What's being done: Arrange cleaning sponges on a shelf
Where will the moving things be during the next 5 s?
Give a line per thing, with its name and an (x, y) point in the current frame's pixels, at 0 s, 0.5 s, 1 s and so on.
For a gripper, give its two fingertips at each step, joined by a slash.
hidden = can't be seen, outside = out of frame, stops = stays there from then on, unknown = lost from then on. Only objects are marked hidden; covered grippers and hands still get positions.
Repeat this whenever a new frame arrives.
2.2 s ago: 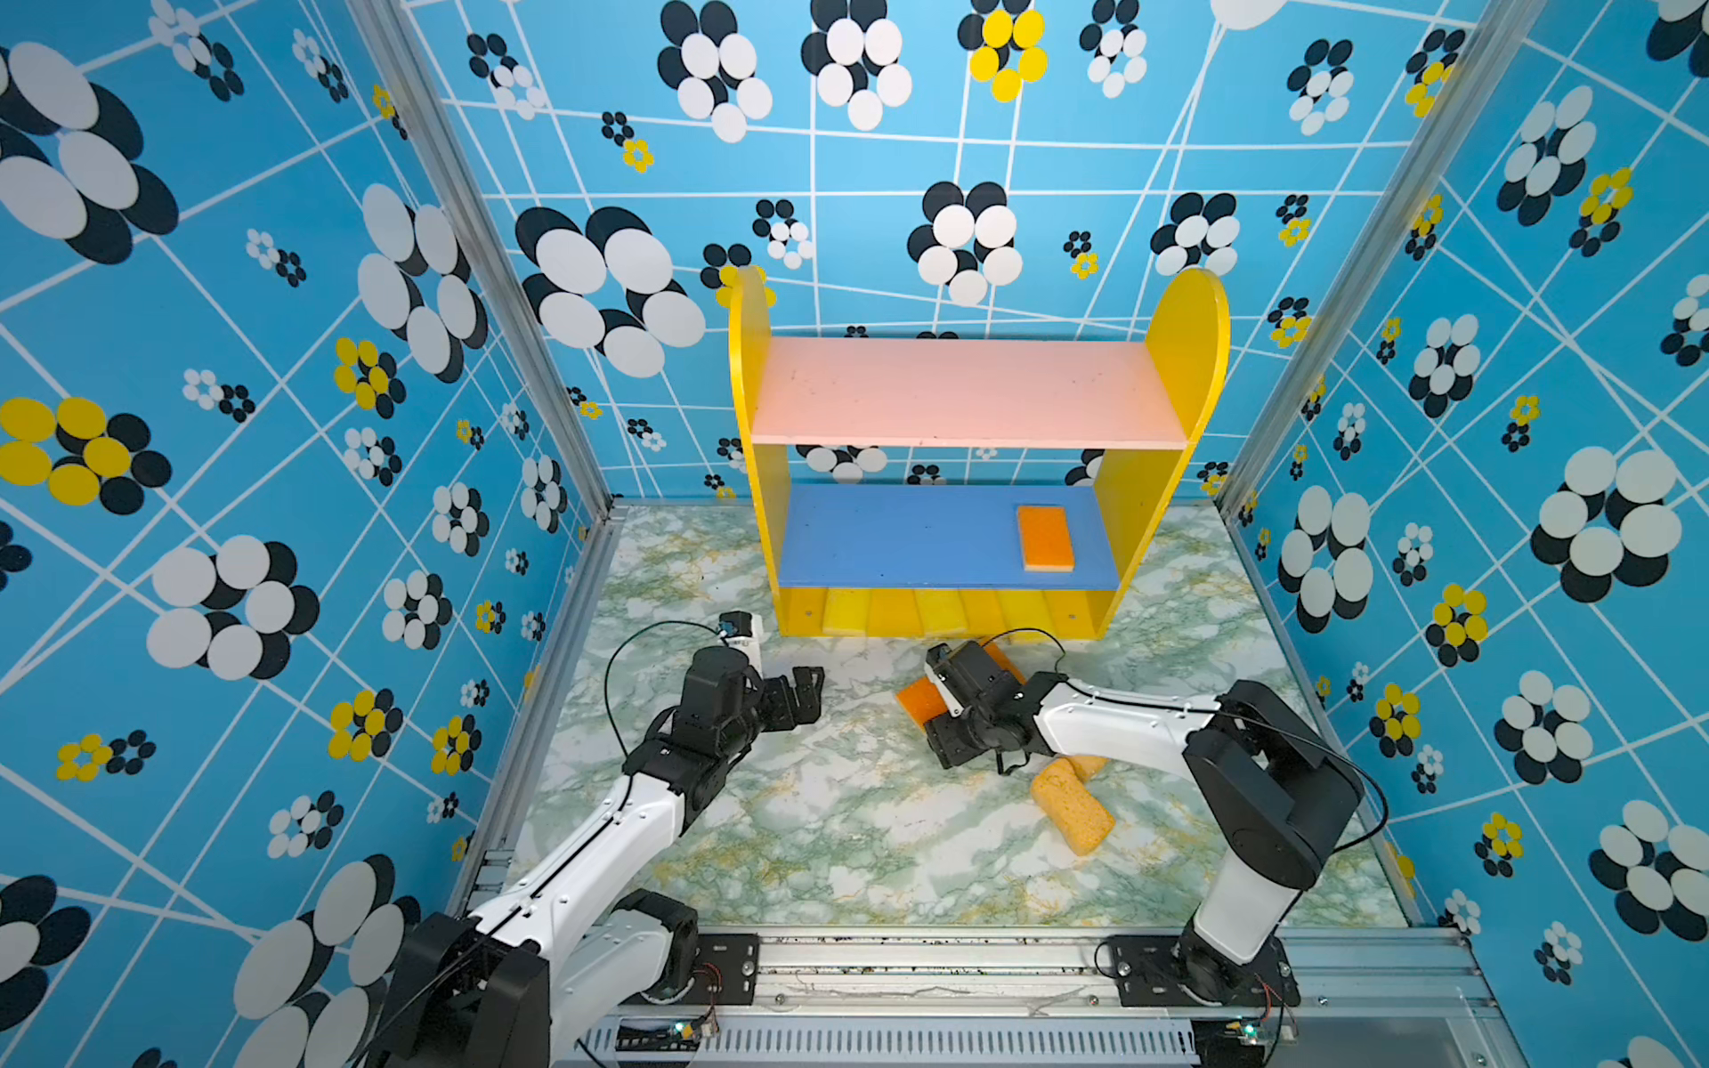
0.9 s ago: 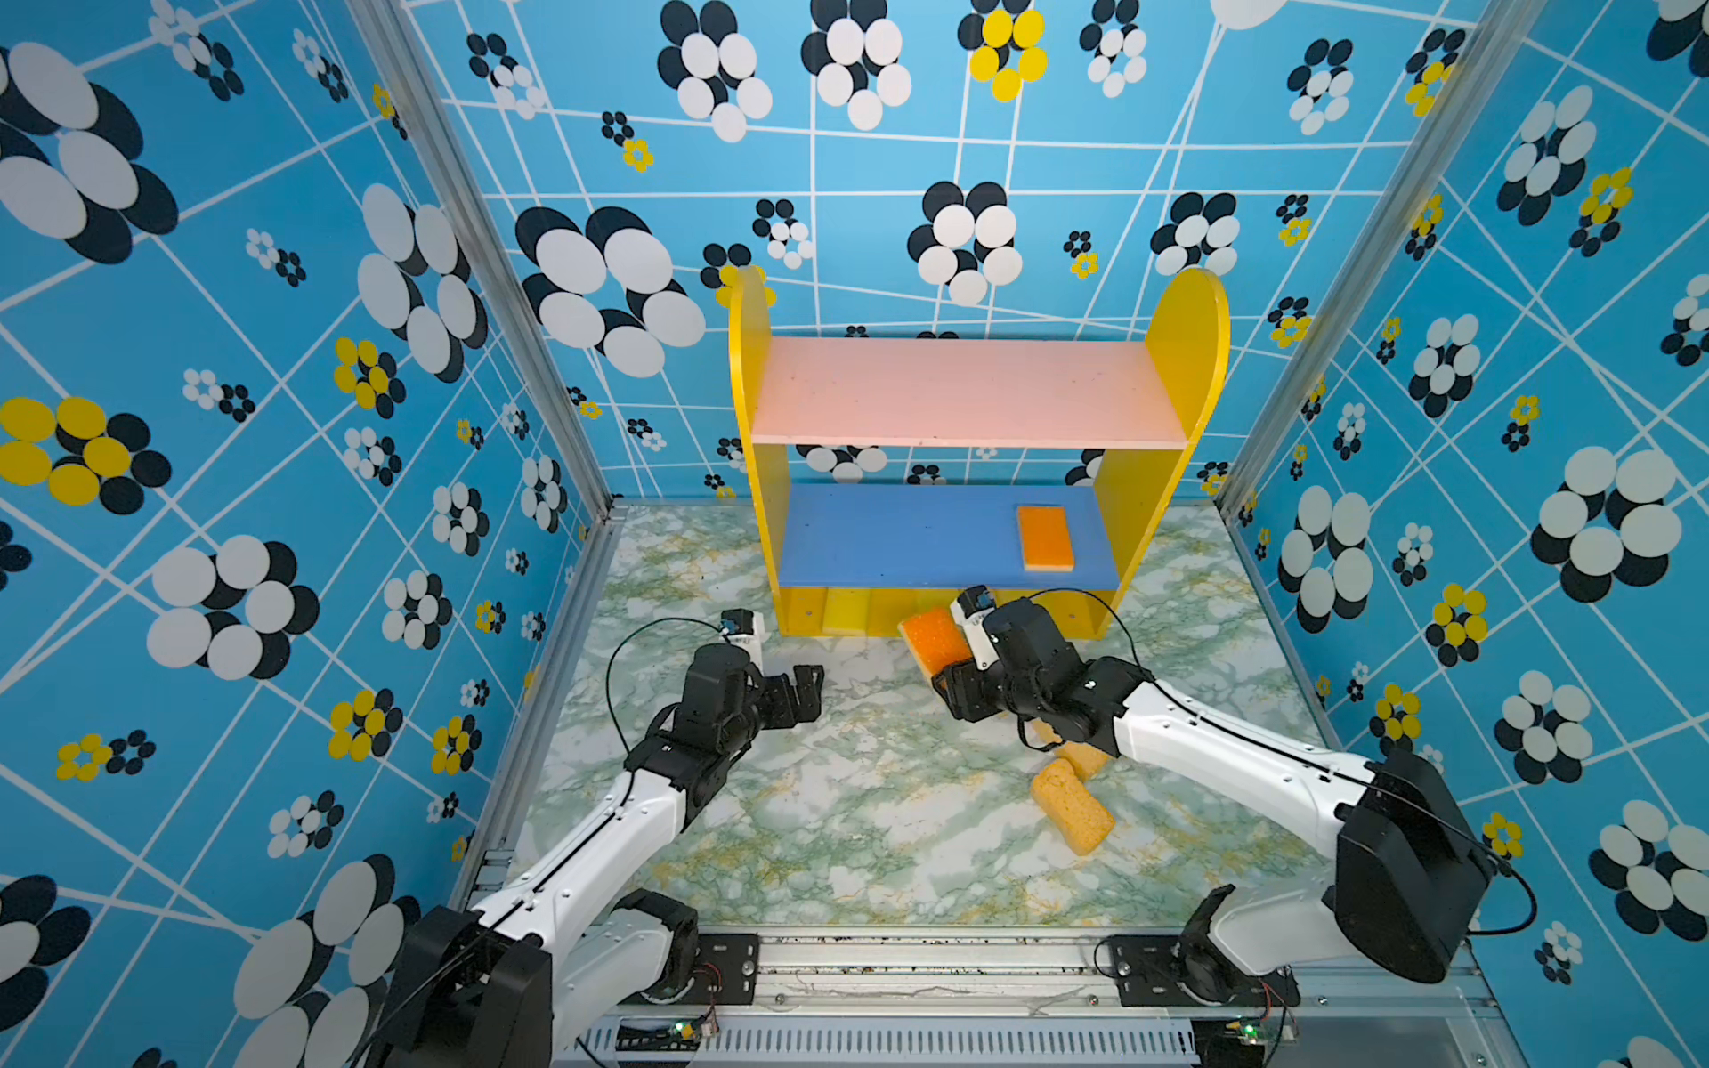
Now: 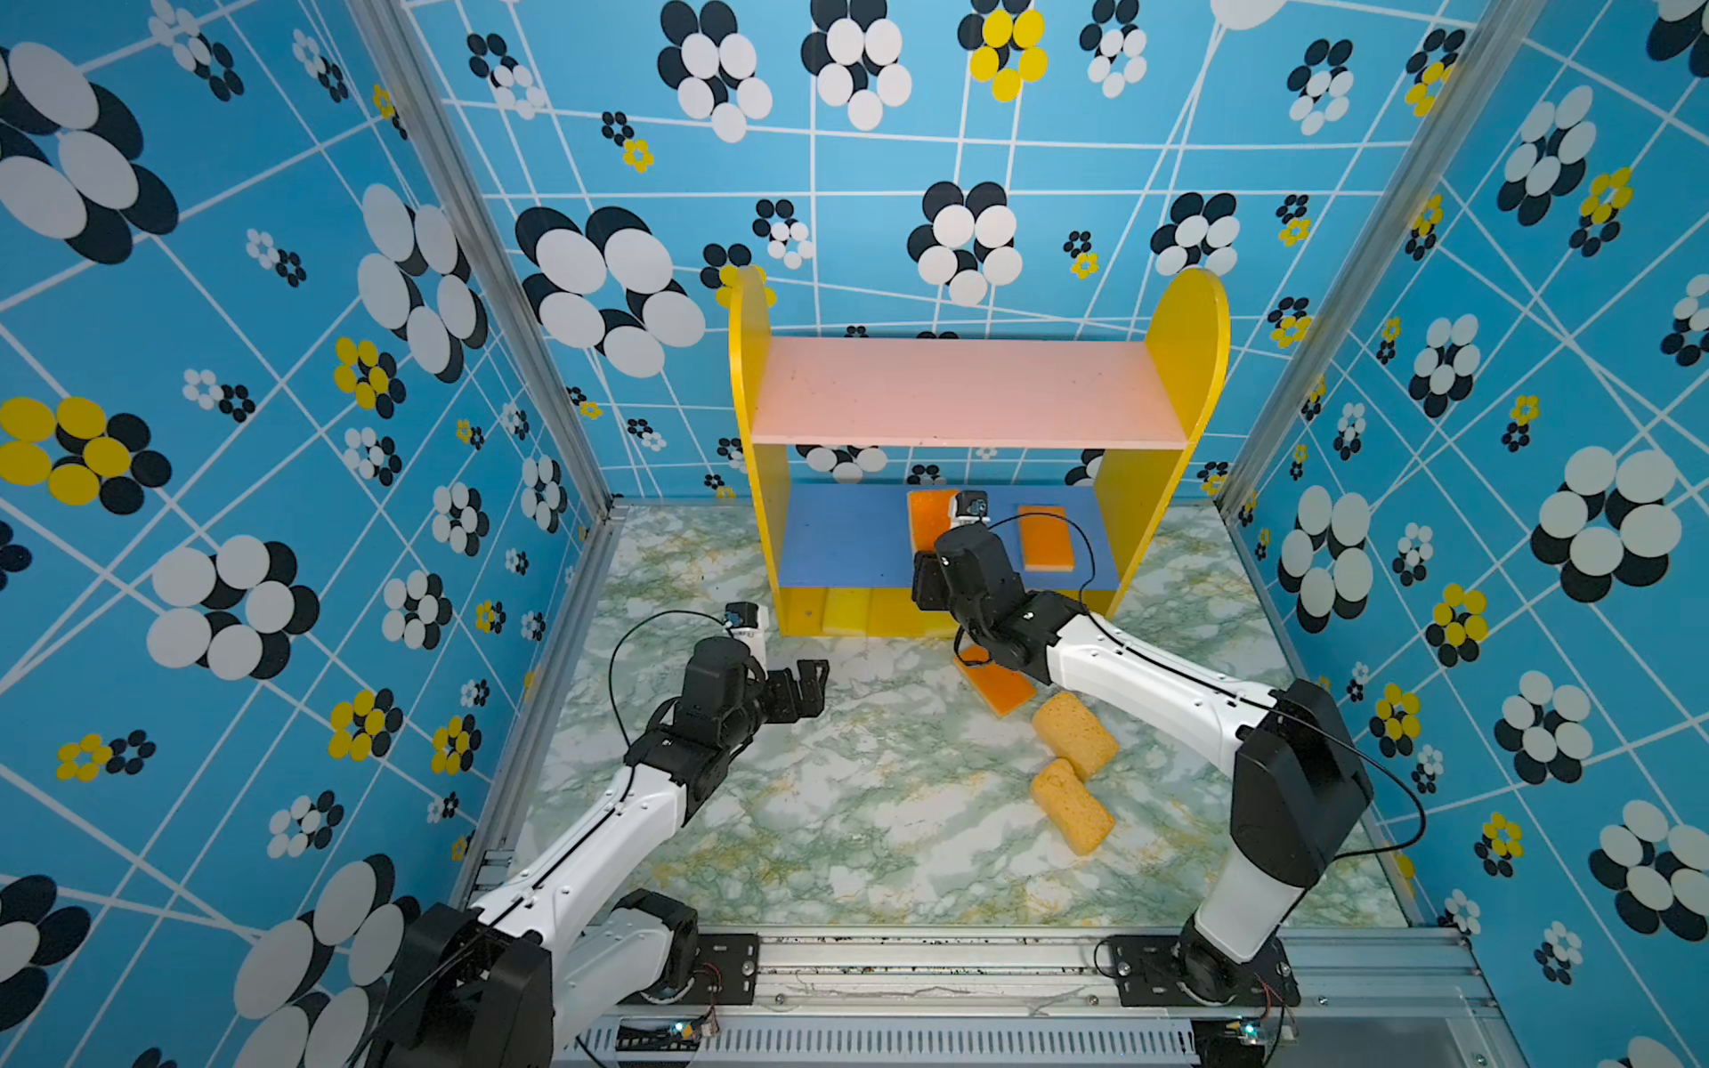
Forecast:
robot's right gripper: (917, 557)/(957, 558) (926, 546)/(965, 552) (925, 549)/(964, 555) (926, 554)/(965, 559) (926, 558)/(967, 563) (919, 560)/(974, 566) (918, 566)/(983, 561) (980, 595)/(1051, 578) (1007, 686)/(1075, 675) (1012, 704)/(1078, 702) (995, 696)/(1058, 690)

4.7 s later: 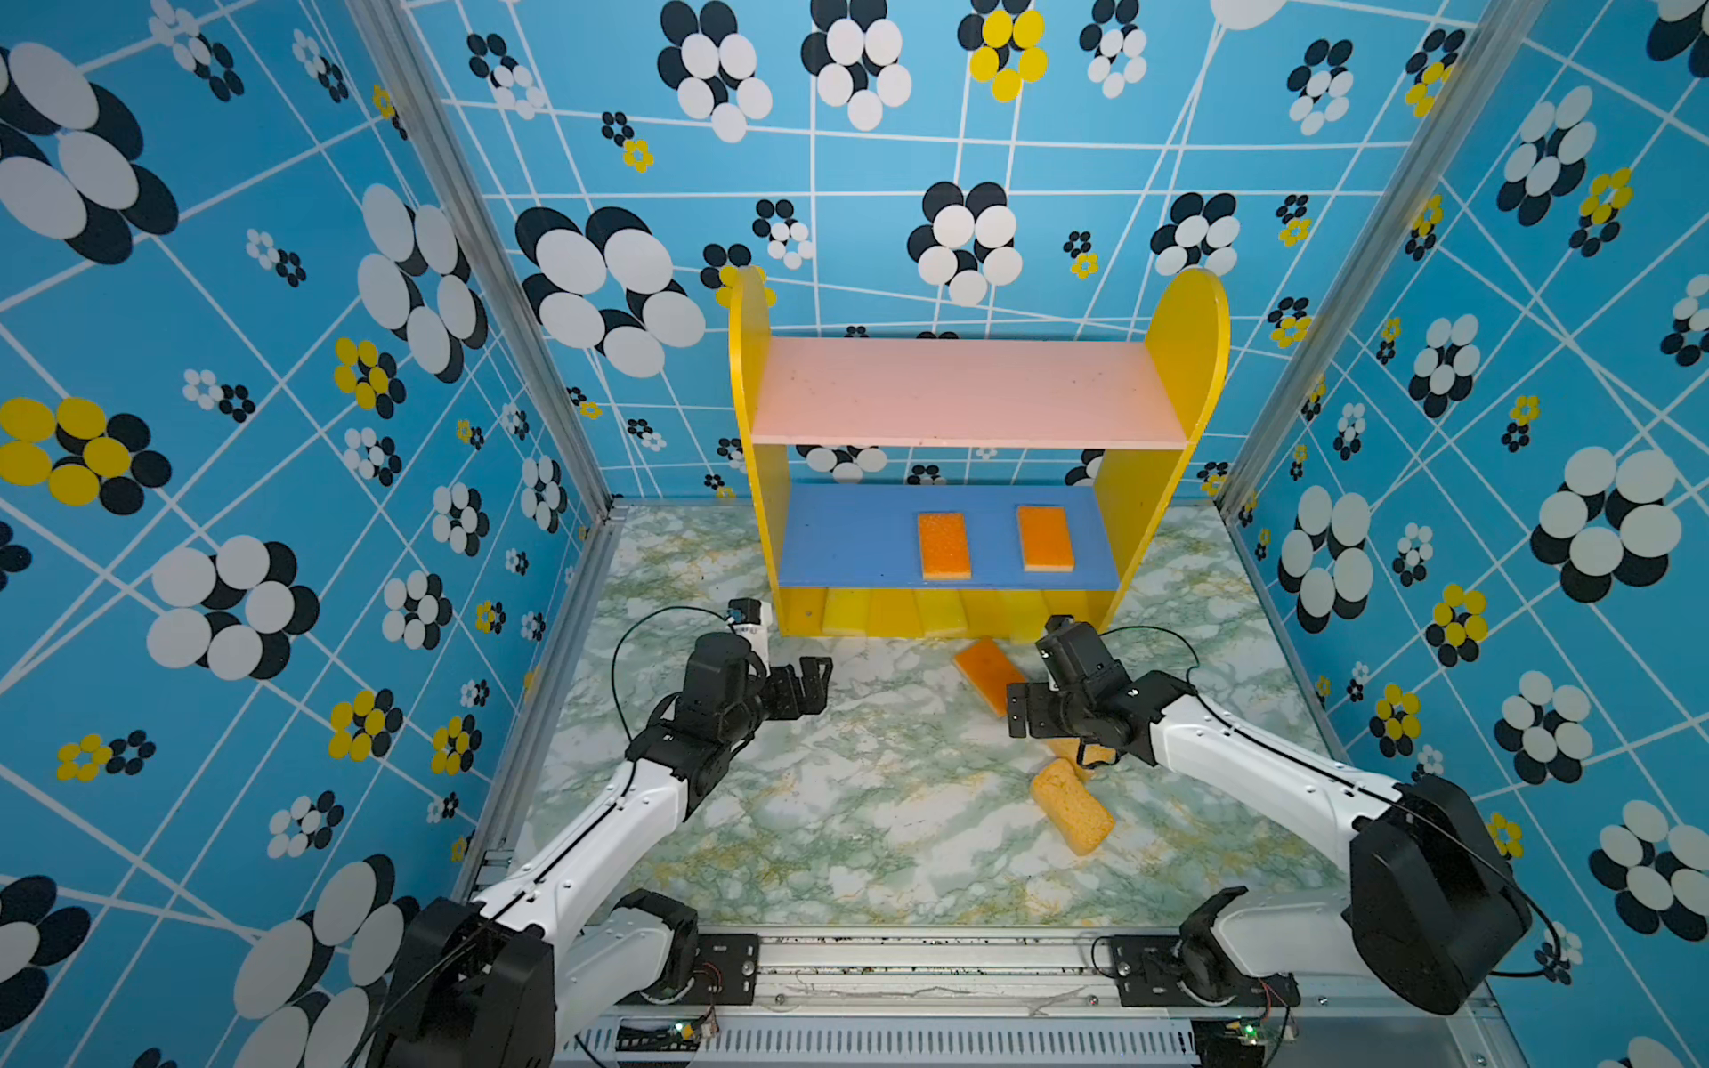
robot's right gripper: (1009, 708)/(1074, 706) (981, 680)/(1043, 671) (973, 691)/(1033, 680) (970, 700)/(1028, 689) (967, 700)/(1013, 693) (970, 700)/(1007, 694) (972, 700)/(1007, 694) (963, 702)/(1017, 692) (961, 708)/(1012, 695) stops

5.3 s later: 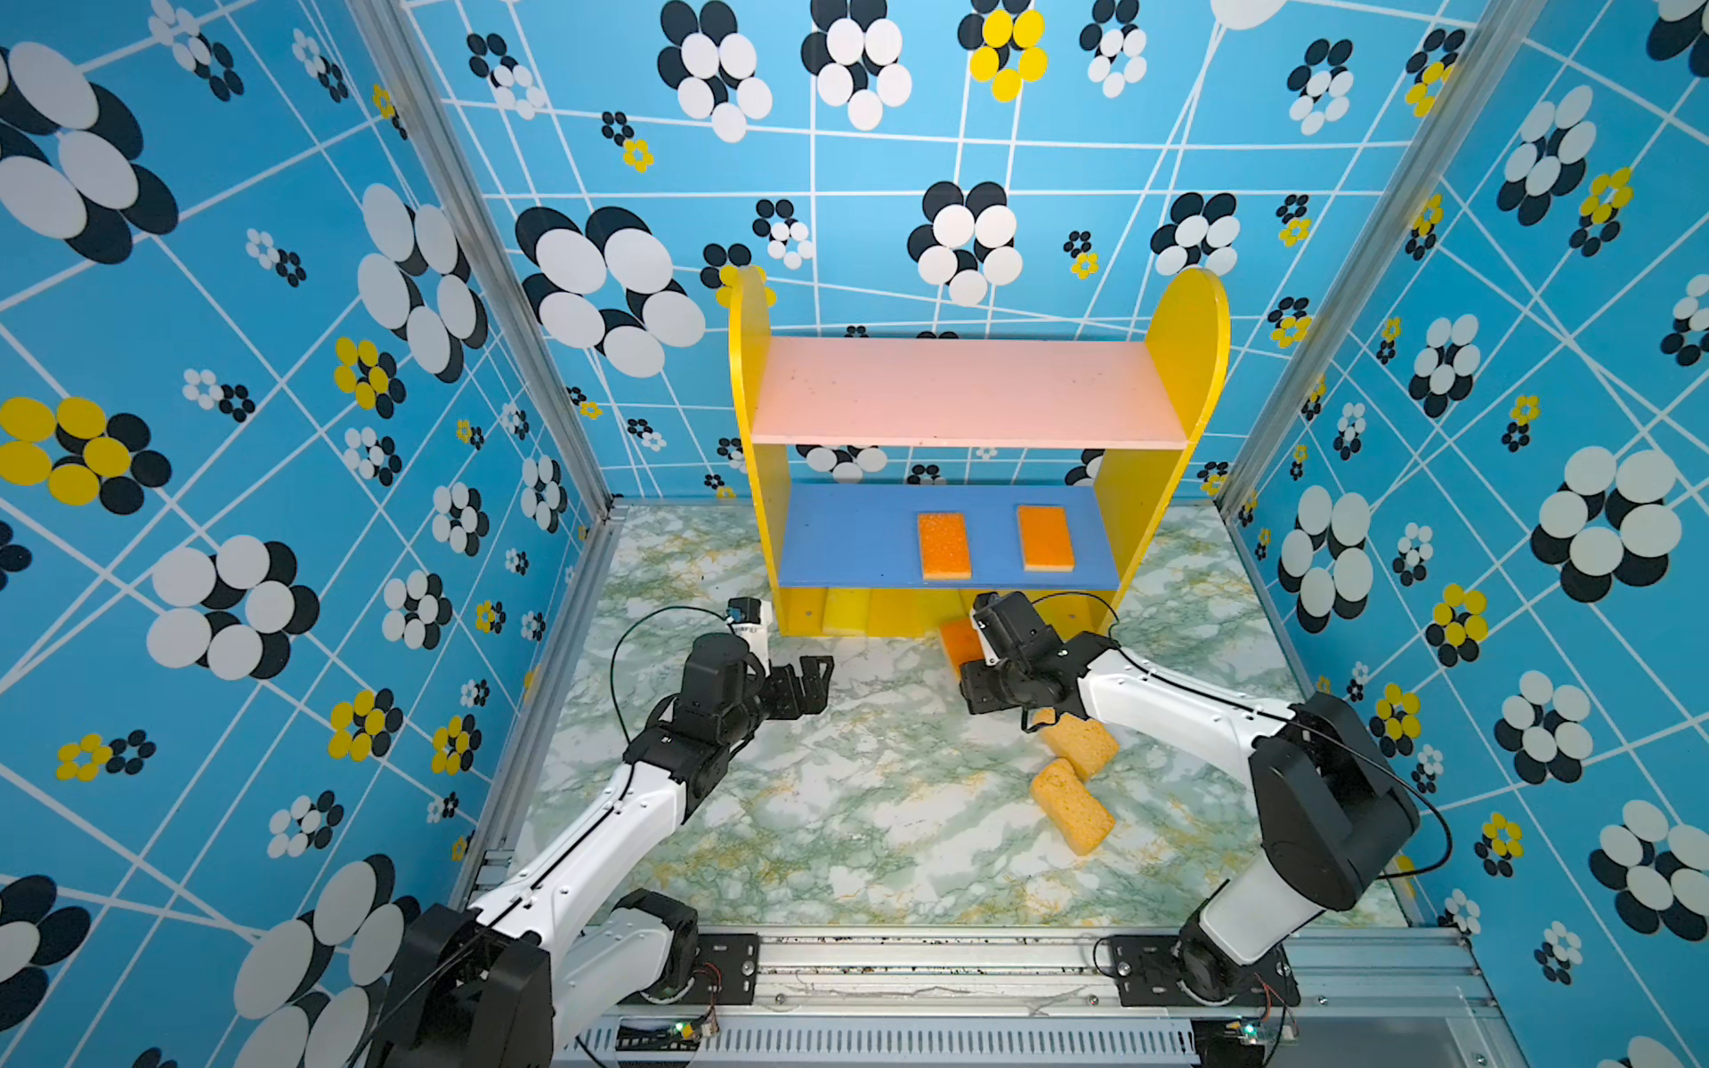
orange sponge: (969, 649) (972, 627) (932, 585) (879, 531) (838, 521) (833, 525) (833, 529) (833, 531) hidden (838, 545) (838, 545)
robot's right gripper: (962, 689)/(997, 682) (965, 671)/(1000, 663) (923, 630)/(958, 621) (870, 570)/(907, 564) (829, 558)/(868, 555) (821, 563)/(862, 563) (818, 567)/(861, 566) (812, 568)/(865, 567) (810, 571)/(873, 567) (846, 544)/(914, 526) (968, 646)/(1035, 631)

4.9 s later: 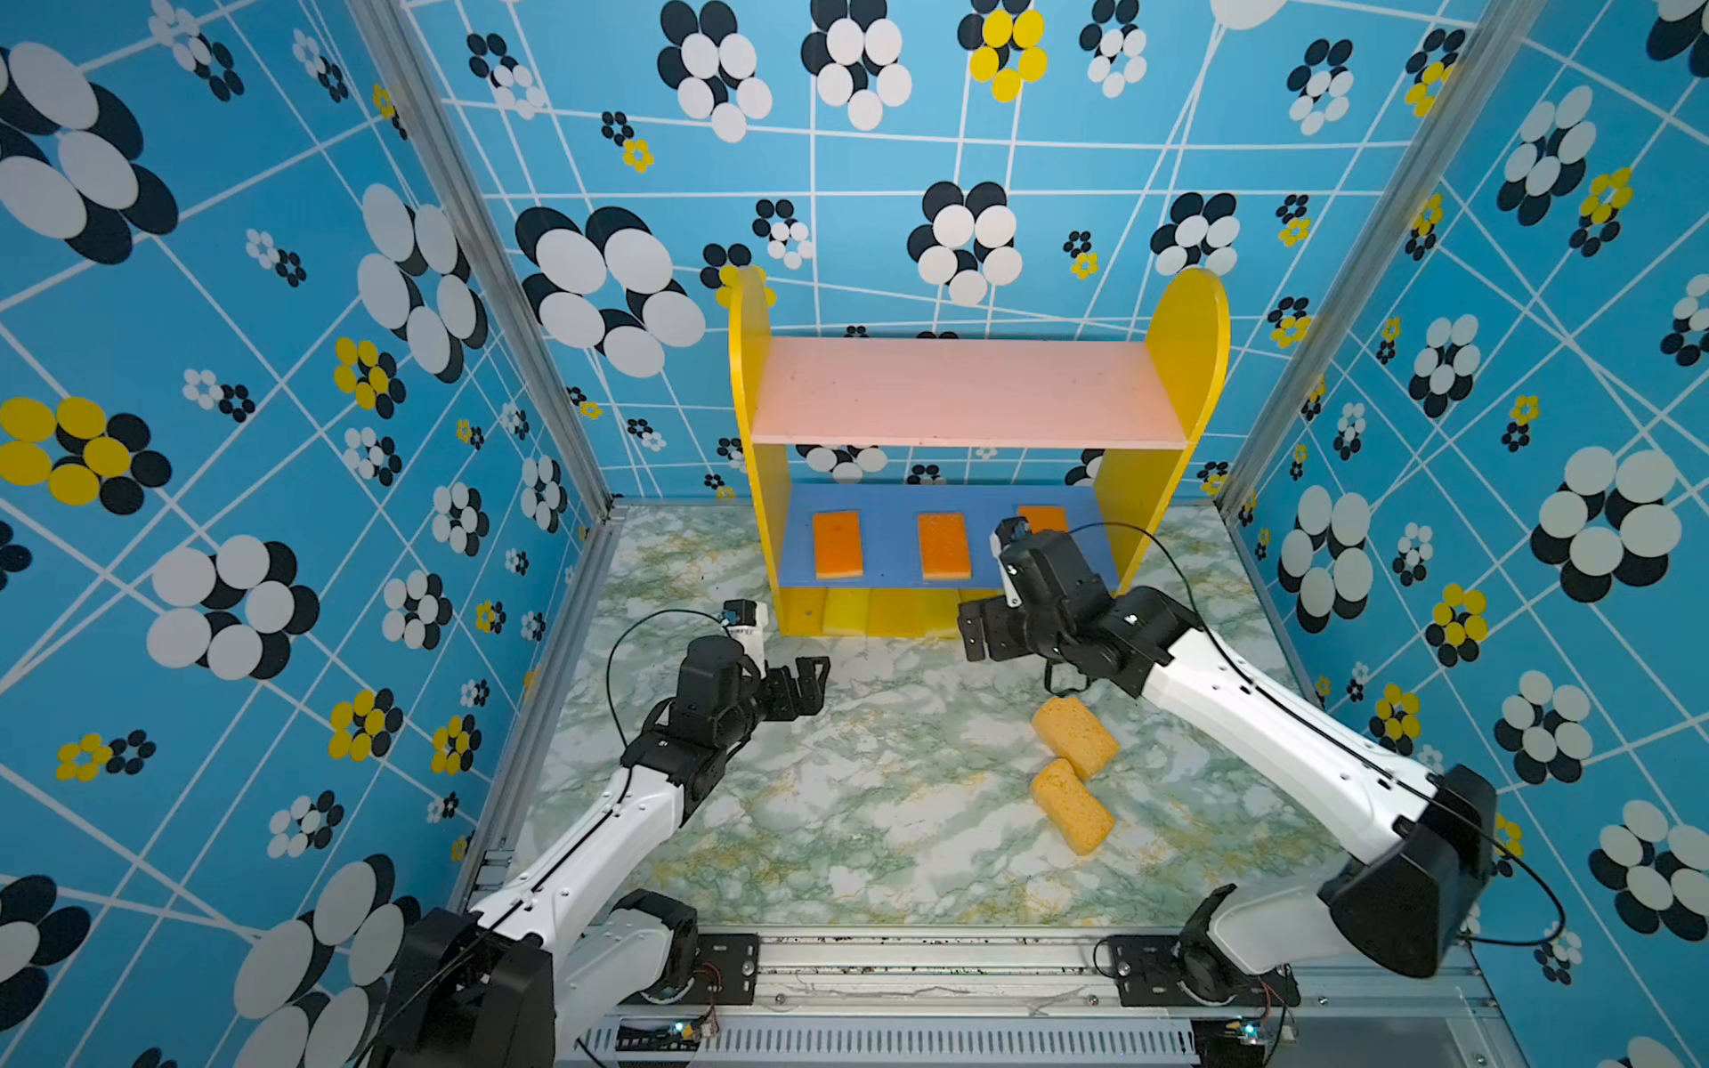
tan porous sponge: (1071, 804) (1071, 804) (1071, 804) (1066, 804) (996, 754) (946, 717) (938, 710) (931, 704) (927, 704) (924, 703) (941, 674)
robot's left gripper: (769, 665)/(828, 662) (771, 667)/(829, 665) (796, 675)/(854, 676) (811, 679)/(869, 681) (808, 677)/(867, 680) (801, 675)/(861, 677) stops
robot's right gripper: (959, 622)/(1028, 607) (1019, 678)/(1091, 681) (1052, 759)/(1124, 781) (1057, 807)/(1127, 838) (967, 758)/(1027, 783) (918, 708)/(978, 708) (934, 727)/(990, 702) (914, 732)/(967, 703) (912, 746)/(963, 720) (917, 738)/(958, 719) (923, 729)/(955, 716)

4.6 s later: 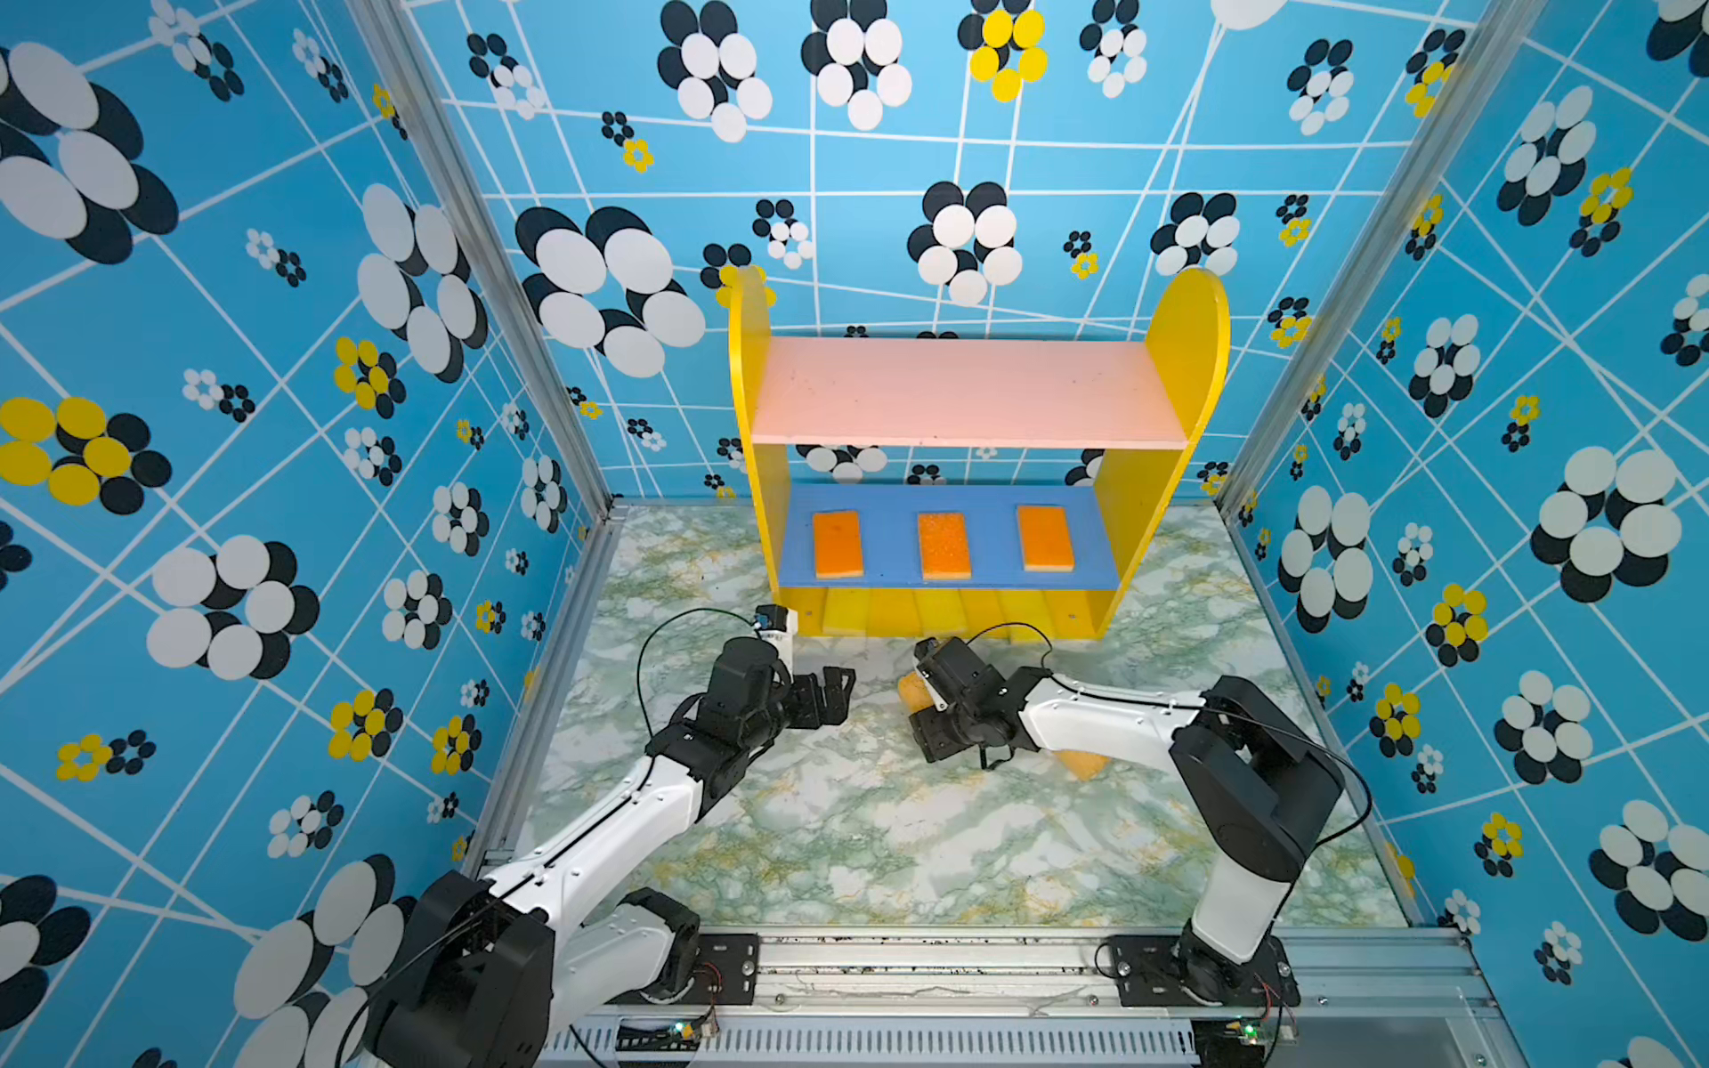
tan porous sponge: (924, 702) (946, 667) (968, 632) (997, 585) (1050, 478) (1076, 344) (1083, 316) (1076, 347) (1071, 360) (1079, 363) (1078, 376)
robot's right gripper: (916, 737)/(954, 720) (925, 725)/(957, 712) (931, 670)/(963, 659) (984, 636)/(1019, 624) (1037, 520)/(1078, 512) (1049, 370)/(1094, 367) (1065, 362)/(1108, 361) (1050, 384)/(1093, 386) (1044, 395)/(1089, 399) (1052, 399)/(1097, 404) (1054, 406)/(1106, 411)

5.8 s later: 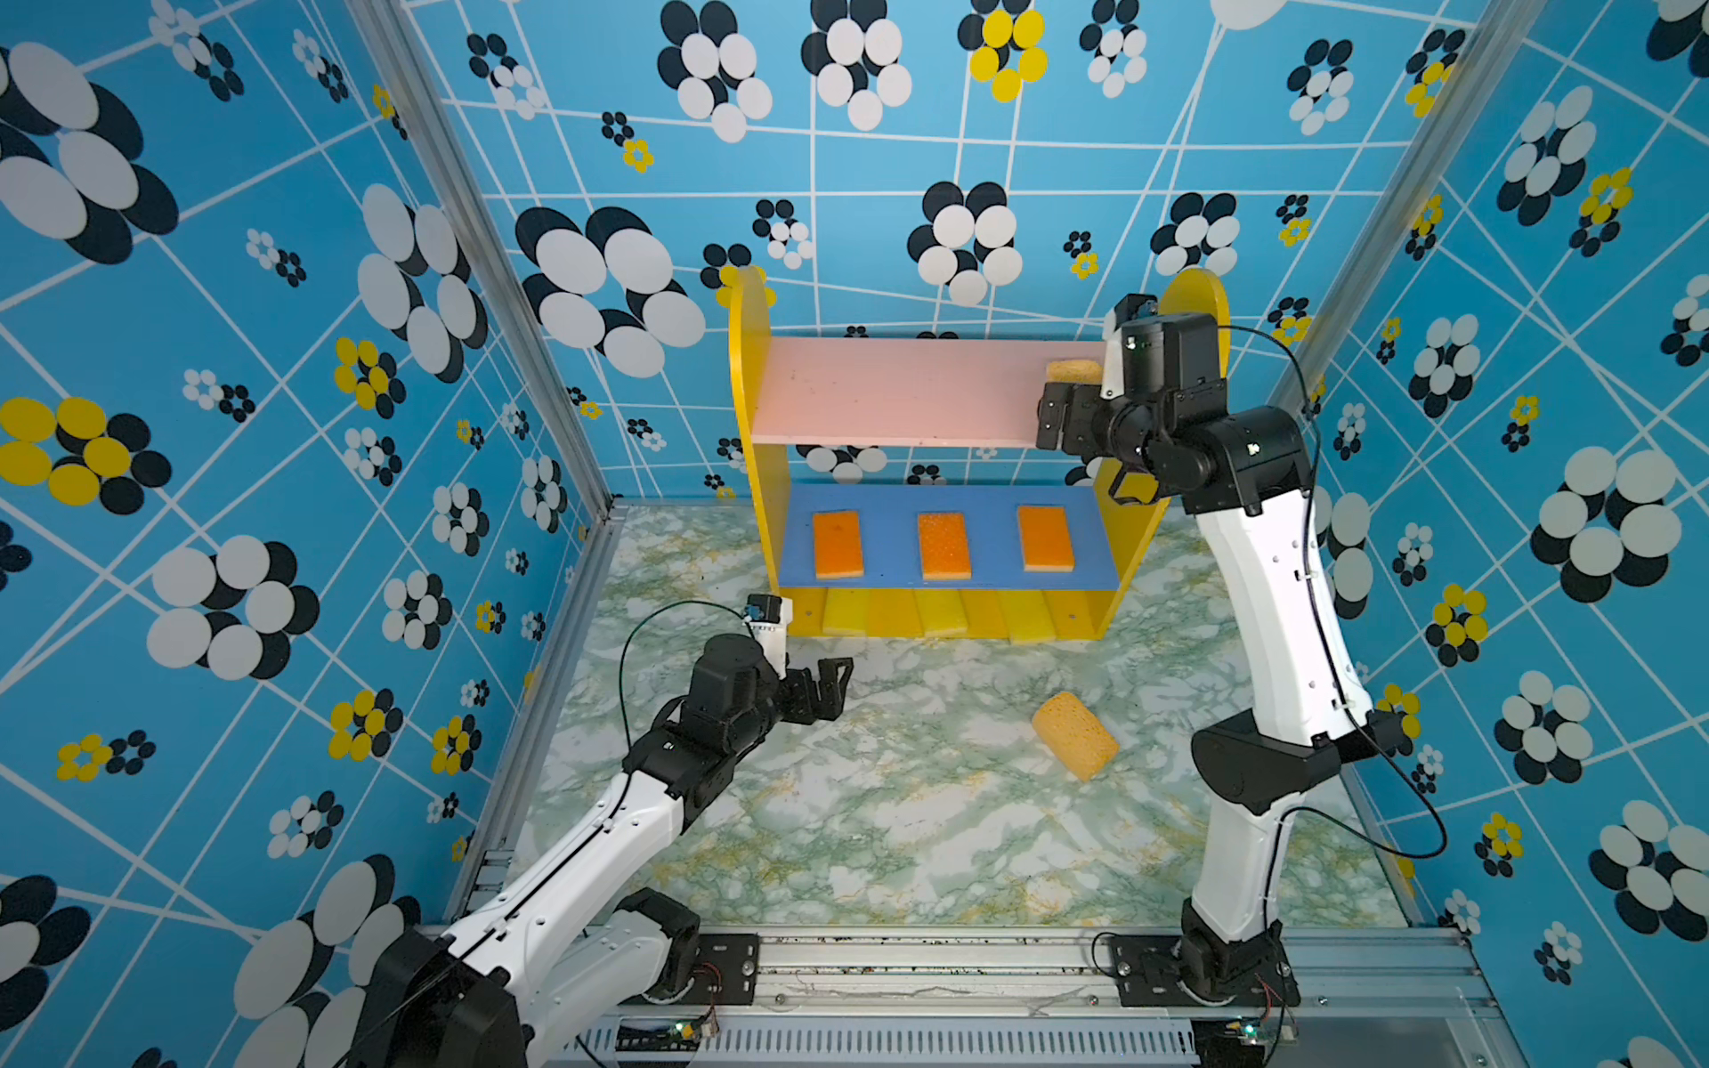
tan porous sponge: (1076, 734) (1076, 734) (1076, 734) (1076, 734) (1076, 734) (1075, 734) (1052, 727) (994, 706) (960, 692) stops
robot's left gripper: (790, 658)/(851, 663) (791, 657)/(852, 663) (803, 654)/(864, 662) (816, 663)/(877, 674) (827, 673)/(887, 684) (831, 674)/(890, 685) (832, 676)/(892, 687) (828, 677)/(889, 687) (844, 682)/(905, 698) (908, 709)/(964, 737) (941, 703)/(997, 733)
robot's right gripper: (1043, 407)/(1124, 410) (1089, 514)/(1171, 510) (1092, 650)/(1171, 659) (1142, 718)/(1228, 735) (1131, 750)/(1211, 756) (1133, 748)/(1209, 750) (1114, 747)/(1187, 746) (1022, 729)/(1089, 722) (982, 704)/(1049, 706) (1045, 677)/(1114, 692) (1054, 681)/(1124, 697)

